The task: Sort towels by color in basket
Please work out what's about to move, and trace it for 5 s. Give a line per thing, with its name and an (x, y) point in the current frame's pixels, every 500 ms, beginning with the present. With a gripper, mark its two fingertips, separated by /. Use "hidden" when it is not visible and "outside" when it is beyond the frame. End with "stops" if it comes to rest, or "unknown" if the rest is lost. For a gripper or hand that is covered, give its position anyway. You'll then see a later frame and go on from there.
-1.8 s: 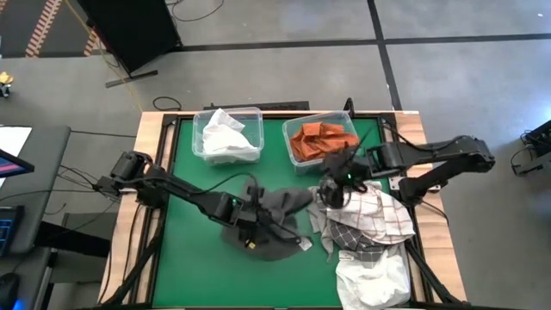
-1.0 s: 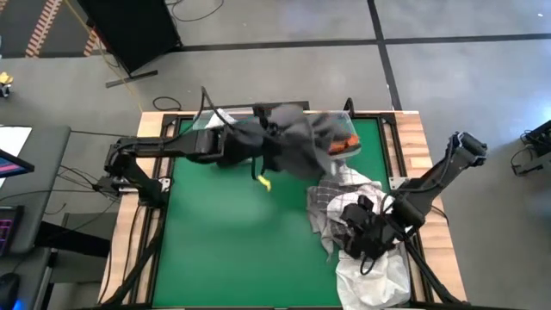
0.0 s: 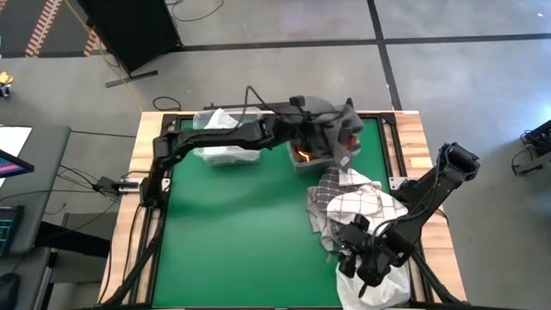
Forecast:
dark grey towel: (329, 132) (329, 138) (329, 138) (329, 138) (326, 138) (320, 138) (314, 139) stops
robot's left gripper: (321, 116)/(322, 117) (319, 134)/(319, 135) (318, 135)/(318, 141) (319, 134)/(320, 142) (318, 134)/(318, 142) (313, 136)/(313, 144) (301, 138)/(301, 146) (271, 138)/(272, 147) (265, 147)/(266, 156) stops
robot's right gripper: (329, 251)/(335, 234) (329, 229)/(339, 213) (336, 179)/(350, 167) (336, 151)/(352, 140) (325, 141)/(339, 129) (317, 143)/(329, 132) (306, 150)/(316, 140) (305, 153)/(315, 145) (304, 155)/(316, 148) (302, 157)/(314, 150) (303, 153)/(314, 146)

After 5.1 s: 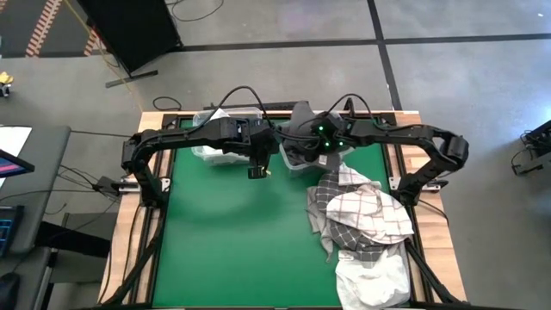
dark grey towel: (312, 136) (311, 137) (309, 139) (314, 152) (316, 159) (314, 156) (314, 152) stops
robot's left gripper: (266, 147)/(266, 156) (266, 147)/(266, 156) (266, 147)/(266, 156) (270, 146)/(268, 154) (270, 147)/(271, 156) (269, 178)/(268, 187) (266, 204)/(264, 213) (265, 212)/(262, 221) (265, 212)/(262, 221) (266, 209)/(263, 218) (275, 213)/(272, 222)
robot's right gripper: (304, 153)/(315, 146) (302, 152)/(312, 144) (305, 161)/(314, 151) (327, 202)/(331, 187) (327, 195)/(331, 179) (316, 164)/(324, 150) (306, 168)/(314, 156) (305, 163)/(313, 152) (314, 151)/(322, 140) (340, 178)/(345, 163) (365, 242)/(365, 223)

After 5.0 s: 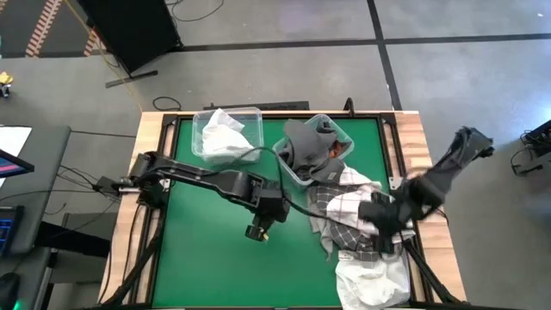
plain white towel: (373, 277) (373, 277) (370, 277) (362, 276) (338, 273) (294, 254) (274, 230) (273, 230) (271, 231) (272, 234) (263, 216)
white towel with red checks: (370, 212) (370, 212) (370, 212) (368, 212) (359, 213) (342, 221) (334, 229) (334, 227) (336, 227) (337, 226) (342, 224)
grey checked towel: (349, 220) (349, 220) (348, 220) (346, 220) (338, 218) (326, 211) (324, 206) (325, 206) stops
light grey towel: (337, 224) (337, 224) (337, 224) (336, 224) (332, 226) (318, 232) (306, 237) (304, 239) (302, 243) (301, 244) (300, 247)
robot's left gripper: (275, 213)/(272, 222) (281, 234)/(276, 242) (293, 248)/(288, 255) (289, 252)/(284, 260) (286, 246)/(282, 253) (243, 221)/(240, 228) (237, 227)/(236, 234) (260, 228)/(256, 245) (273, 217)/(269, 236) (273, 233)/(272, 233) (255, 211)/(255, 211)
robot's right gripper: (365, 242)/(365, 223) (378, 298)/(379, 278) (379, 293)/(383, 274) (371, 278)/(373, 270) (344, 271)/(344, 269) (290, 252)/(290, 250) (274, 238)/(273, 229) (295, 252)/(293, 230) (292, 255)/(290, 235) (292, 253)/(291, 234) (310, 256)/(309, 237)

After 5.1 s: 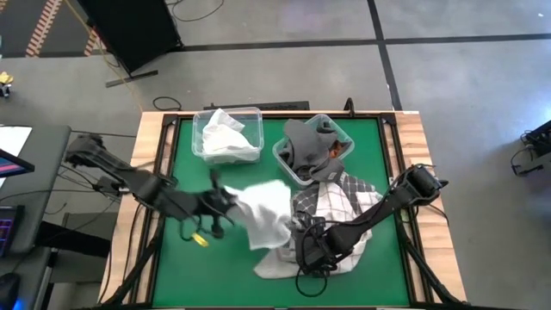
plain white towel: (261, 212) (235, 141) (234, 138) stops
robot's left gripper: (248, 198)/(248, 198) (213, 127)/(213, 127) (206, 103)/(206, 103) (236, 122)/(236, 122) (236, 128)/(236, 129) (233, 137)/(234, 137) (233, 129)/(242, 138) (250, 135)/(258, 150) (274, 193)/(272, 213) (292, 238)/(286, 256) (298, 248)/(291, 265)
robot's right gripper: (311, 257)/(310, 237) (310, 257)/(310, 238) (306, 261)/(306, 241) (306, 266)/(306, 246) (307, 267)/(307, 247) (304, 262)/(305, 243) (306, 264)/(306, 244) (311, 261)/(311, 242) (318, 263)/(320, 242) (349, 278)/(351, 256) (345, 264)/(350, 247)

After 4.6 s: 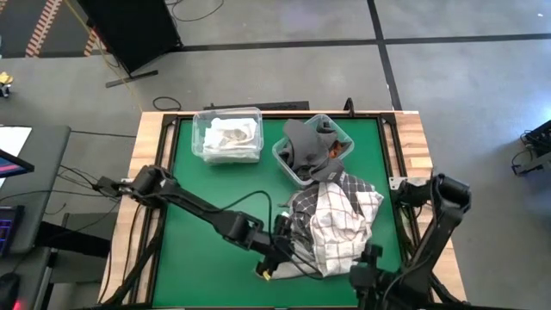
white towel with red checks: (343, 227) (339, 223) (335, 219) (332, 216) (329, 212) (328, 208) (330, 207) (333, 212) (336, 219) (333, 226) (332, 231)
grey checked towel: (329, 204) (326, 206) (324, 208) (320, 211) (316, 214) (312, 217) (310, 217) (312, 215) (315, 212) stops
robot's left gripper: (294, 242)/(287, 259) (299, 248)/(292, 266) (299, 242)/(293, 260) (313, 236)/(311, 256) (309, 219)/(309, 238) (290, 218)/(289, 231) (303, 226)/(301, 249) (313, 203)/(317, 230) (341, 221)/(337, 249) (342, 229)/(339, 242) (326, 229)/(325, 231)
robot's right gripper: (350, 279)/(353, 258) (343, 261)/(348, 245) (341, 244)/(341, 244) (330, 220)/(330, 219) (334, 211)/(334, 209) (340, 202)/(341, 201) (344, 198)/(344, 196) (347, 208)/(347, 206) (338, 216)/(339, 215) (318, 224)/(318, 222) (334, 251)/(334, 249)

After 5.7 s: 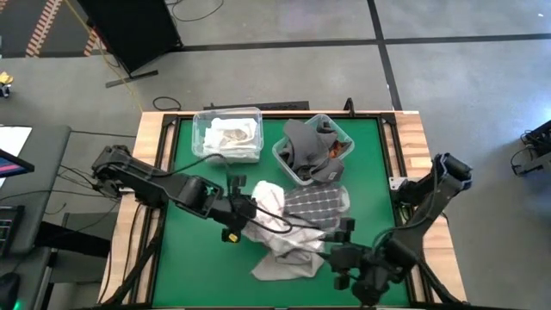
white towel with red checks: (277, 222) (252, 228) (232, 228) (234, 229) (241, 232) (251, 235) (255, 238) (257, 240) (253, 240) (249, 240) (245, 239)
grey checked towel: (313, 208) (305, 208) (302, 208) (302, 208) (302, 208) (303, 208) stops
robot's left gripper: (252, 208)/(252, 209) (228, 215)/(228, 217) (210, 217)/(210, 218) (219, 224)/(219, 225) (232, 224)/(232, 229) (253, 233)/(250, 249) (264, 240)/(259, 256) (267, 242)/(264, 258) (267, 236)/(266, 250) (261, 243)/(260, 245) (244, 230)/(244, 232)
robot's right gripper: (318, 252)/(319, 239) (303, 242)/(306, 229) (289, 229)/(291, 218) (272, 245)/(272, 233) (271, 239)/(271, 231) (270, 238)/(270, 238) (265, 238)/(265, 237) (266, 240)/(266, 238) (274, 257)/(273, 248) (296, 252)/(296, 236) (293, 244)/(295, 229)

